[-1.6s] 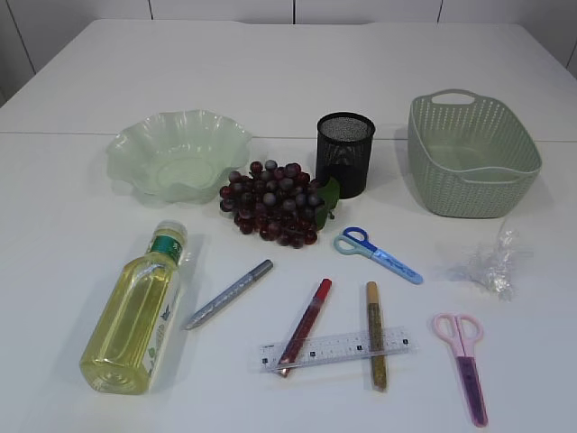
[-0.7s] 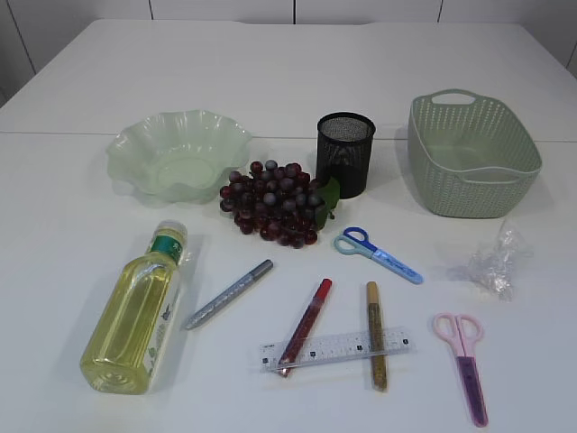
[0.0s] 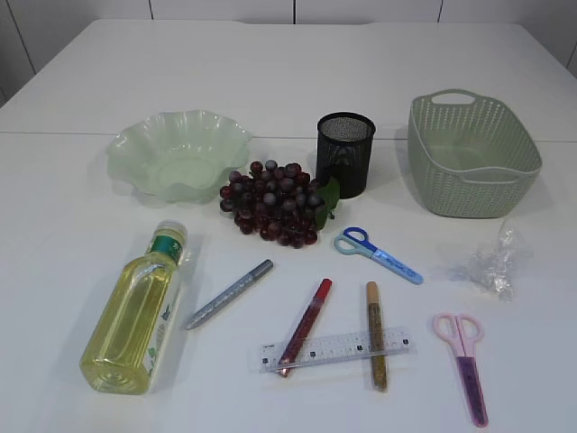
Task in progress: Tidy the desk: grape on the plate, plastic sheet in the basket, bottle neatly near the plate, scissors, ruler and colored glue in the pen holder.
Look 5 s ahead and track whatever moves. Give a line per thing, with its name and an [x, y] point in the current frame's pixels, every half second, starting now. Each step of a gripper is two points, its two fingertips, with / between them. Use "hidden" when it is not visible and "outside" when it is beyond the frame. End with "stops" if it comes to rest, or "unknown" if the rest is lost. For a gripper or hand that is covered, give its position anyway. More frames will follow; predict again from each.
robot's left gripper: outside outside outside outside [64, 114]/[94, 109] [207, 109]/[232, 104] [253, 150]/[276, 141] [273, 164]/[302, 141] [278, 179]/[303, 148] [279, 199]/[301, 168] [282, 202]/[301, 175]

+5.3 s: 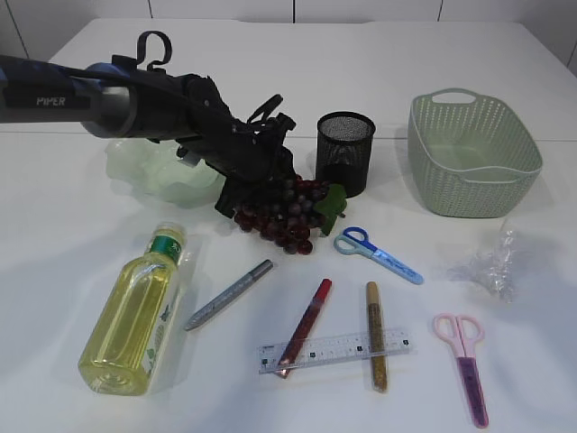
dark red grape bunch: [288, 212] [289, 211] [289, 210] [288, 198] [287, 186] [284, 157] [274, 103] [240, 56] [162, 25] [155, 56] [173, 121]
robot's left gripper: [285, 197]/[298, 179] [290, 189]/[293, 185] [293, 186]/[293, 185] [293, 166]/[293, 166] [291, 140]/[292, 140] [284, 99]/[284, 98] [272, 36]/[272, 36] outside outside outside [168, 68]/[169, 68]

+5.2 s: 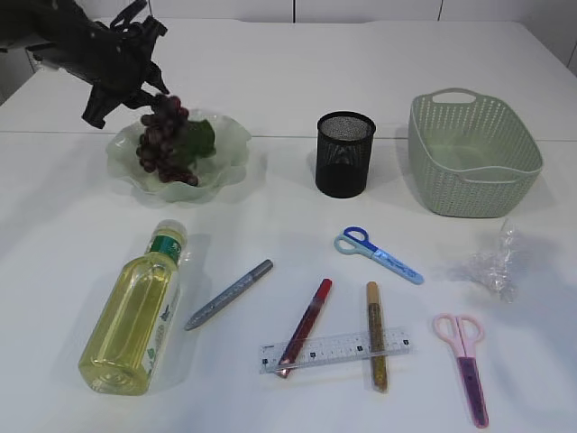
dark red grape bunch: [174, 143] [189, 152] stops
crumpled clear plastic sheet: [492, 266] [492, 266] [492, 266] [492, 266] [492, 266] [492, 266] [492, 266] [495, 270] [502, 258] [511, 237] [520, 216]
robot's left gripper: [169, 92]/[173, 86] [155, 127]/[181, 98] [128, 142]/[163, 135] [97, 133]/[129, 134] [26, 215]/[60, 220] outside/[27, 216] outside/[22, 216] stops
robot's right gripper: outside outside outside outside [561, 229]/outside [503, 234]/[558, 237] [487, 246]/[538, 250] [480, 262]/[530, 266] [491, 263]/[513, 266] [506, 278]/[512, 279] [523, 215]/[529, 216]

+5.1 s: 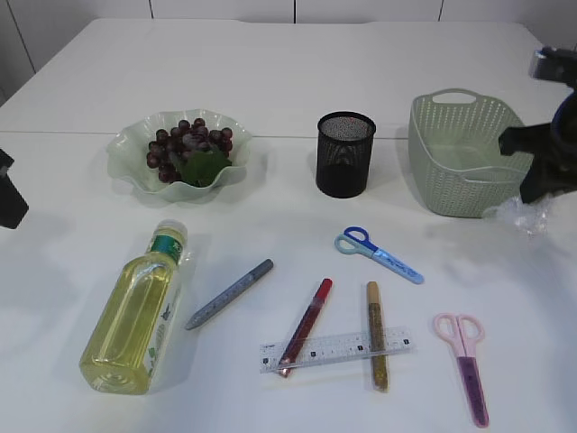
crumpled clear plastic sheet: [521, 213] [496, 187] [470, 161] [456, 152] [452, 151] stops
robot's left gripper: outside/[19, 215] outside/[20, 215] outside/[23, 216] outside/[27, 215] outside/[27, 215] [10, 200]/[41, 203] [73, 242]/[105, 247] [95, 296]/[152, 297] [108, 295]/[165, 297] [98, 302]/[154, 298] [100, 302]/[162, 302]
robot's right gripper: [524, 196]/[529, 197] [508, 88]/[513, 89] [474, 103]/[501, 106] [471, 128]/[514, 132] [496, 108]/[544, 113] [560, 156]/outside outside outside outside [575, 208]/outside [575, 205]/outside

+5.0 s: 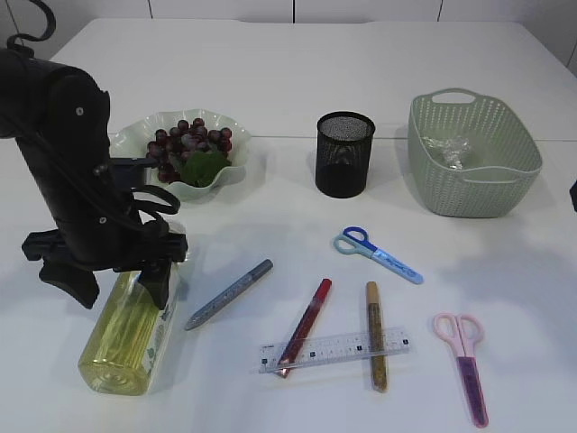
bottle of yellow tea: [136, 313] [134, 313] [133, 314] [131, 314] [131, 314] [131, 312] [130, 299] [109, 272] [61, 250] [76, 190] [100, 167]
robot's left gripper: [101, 302]/[163, 303] [103, 308]/[166, 308] [104, 326]/[164, 328] [106, 330]/[161, 336] [112, 332]/[152, 337] [113, 329]/[152, 334] [111, 318]/[147, 327] [102, 281]/[138, 293] [38, 270]/[77, 286] [66, 217]/[103, 234] [91, 156]/[127, 162]

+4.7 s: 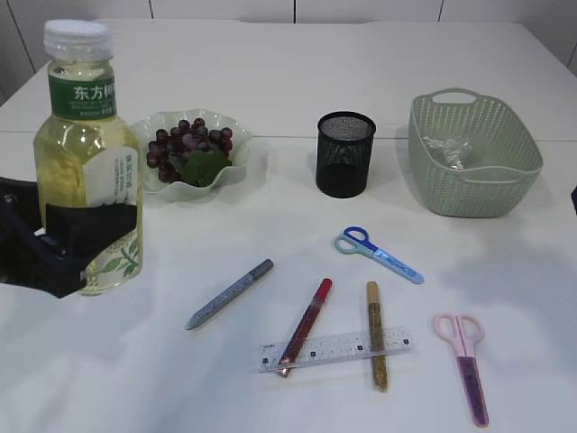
bottle of yellow tea: [89, 169] [109, 165] [128, 162] [143, 156] [157, 168] [162, 181] [162, 185] stops
robot's left gripper: [93, 196]/[128, 212] [71, 135]/[107, 132] [124, 181]/[157, 186] [143, 173]/[171, 185] [161, 176]/[187, 189] [170, 209]/[194, 221] [170, 199]/[195, 210] [162, 183]/[197, 198] [144, 101]/[185, 118] [55, 60]/[106, 63] outside/[2, 206]

